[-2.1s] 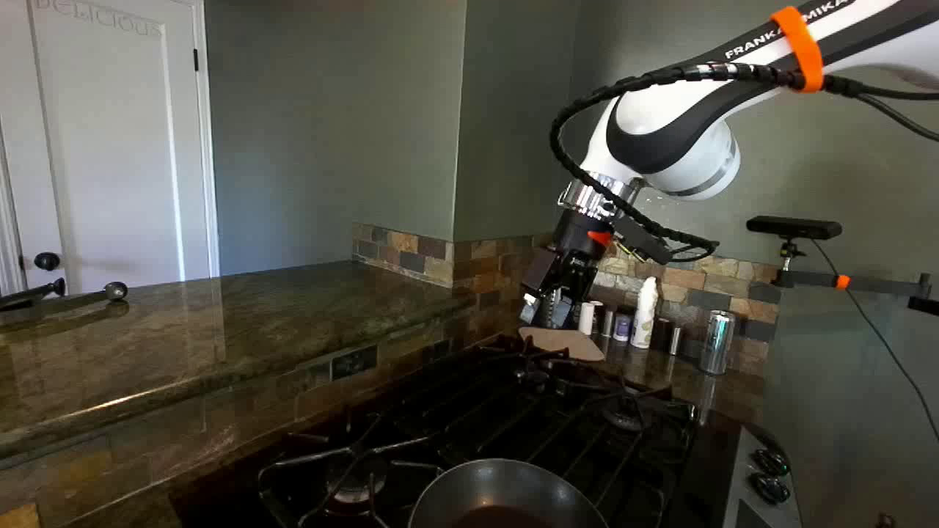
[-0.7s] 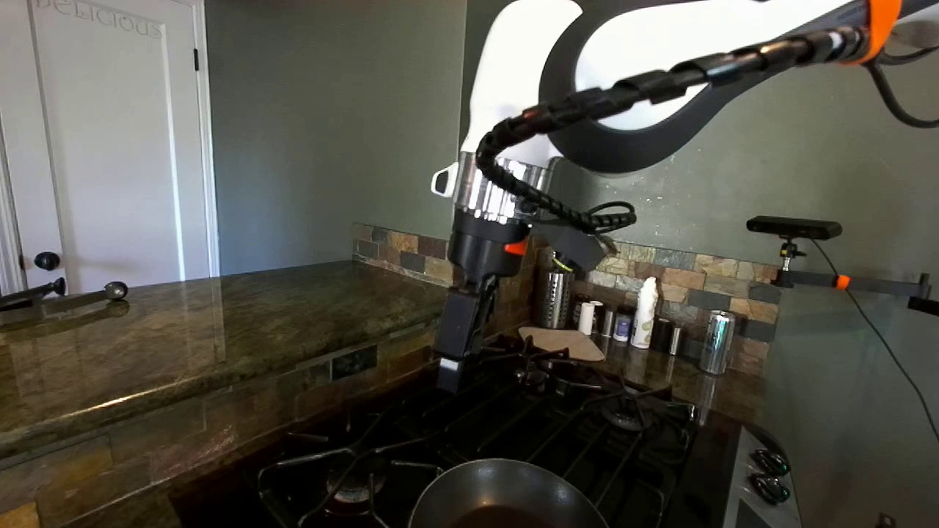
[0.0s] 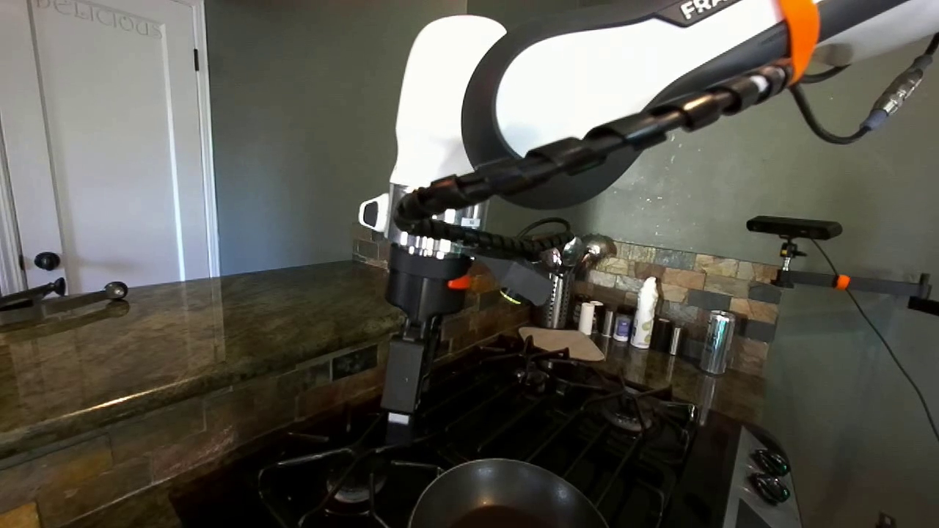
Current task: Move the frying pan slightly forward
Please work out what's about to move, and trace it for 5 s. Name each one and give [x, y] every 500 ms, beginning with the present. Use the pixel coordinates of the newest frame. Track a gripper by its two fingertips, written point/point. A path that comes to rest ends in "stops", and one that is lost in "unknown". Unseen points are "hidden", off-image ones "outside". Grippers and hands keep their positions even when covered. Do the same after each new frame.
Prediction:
black frying pan: [493, 522] [493, 522] [493, 522] [493, 522] [493, 522] [493, 522] [493, 522] [493, 522] [494, 521] [480, 509] [447, 488]
gripper: [418, 389]/[401, 439] [380, 418]/[367, 486] [345, 461]/outside [349, 497]/outside [360, 505]/outside [343, 527]/outside outside outside outside outside [325, 505]/[330, 526]

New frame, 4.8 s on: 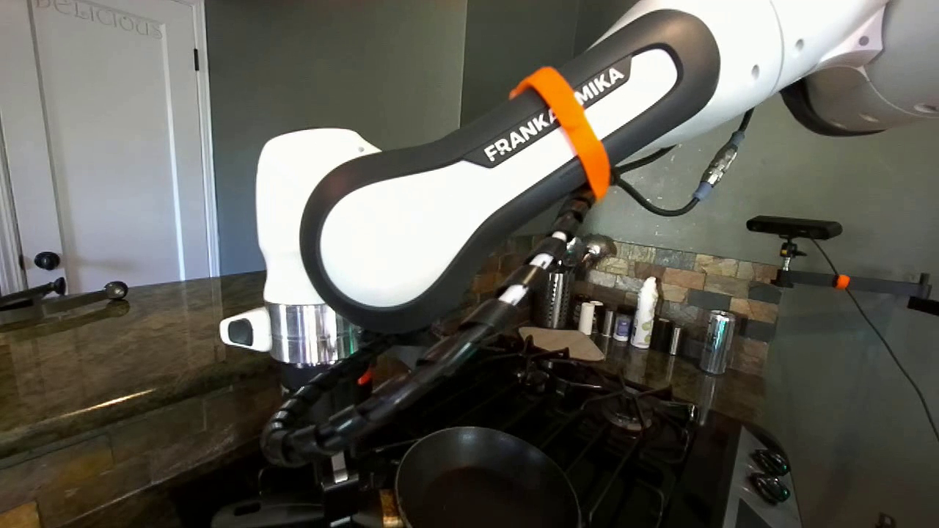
black frying pan: [462, 496] [426, 478] [403, 472] [387, 466] [384, 465] [360, 453] [343, 450] [335, 450] stops
gripper: [338, 513]/outside [305, 504]/[310, 523] [283, 507]/[290, 525] [270, 499]/[277, 516] [269, 498]/[276, 515] [244, 494]/[253, 510] [219, 504]/[231, 520] [211, 493]/[229, 517] [201, 465]/[235, 511] [204, 440]/[239, 486] [286, 390]/[317, 434]

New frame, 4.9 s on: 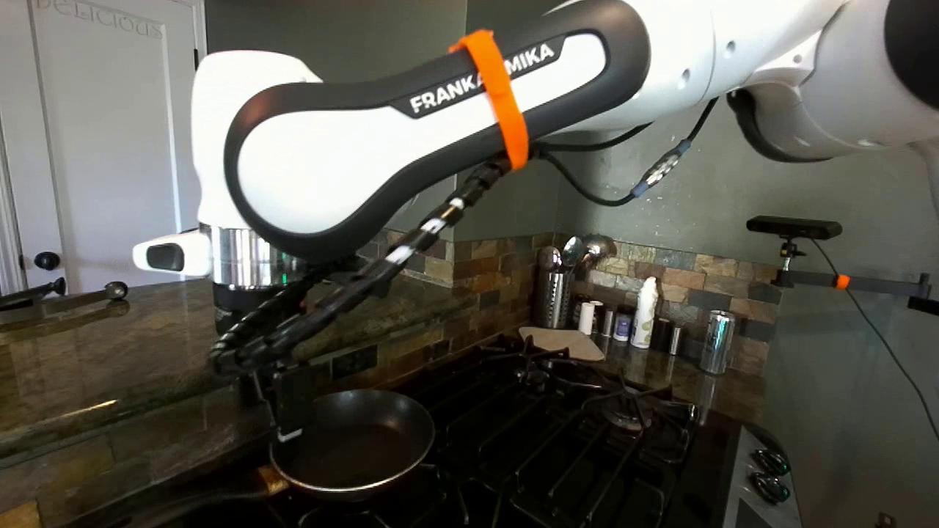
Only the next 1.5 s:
gripper: [255, 405]/[288, 450] [369, 354]/[391, 396] [424, 329]/[438, 372] [437, 319]/[443, 363]

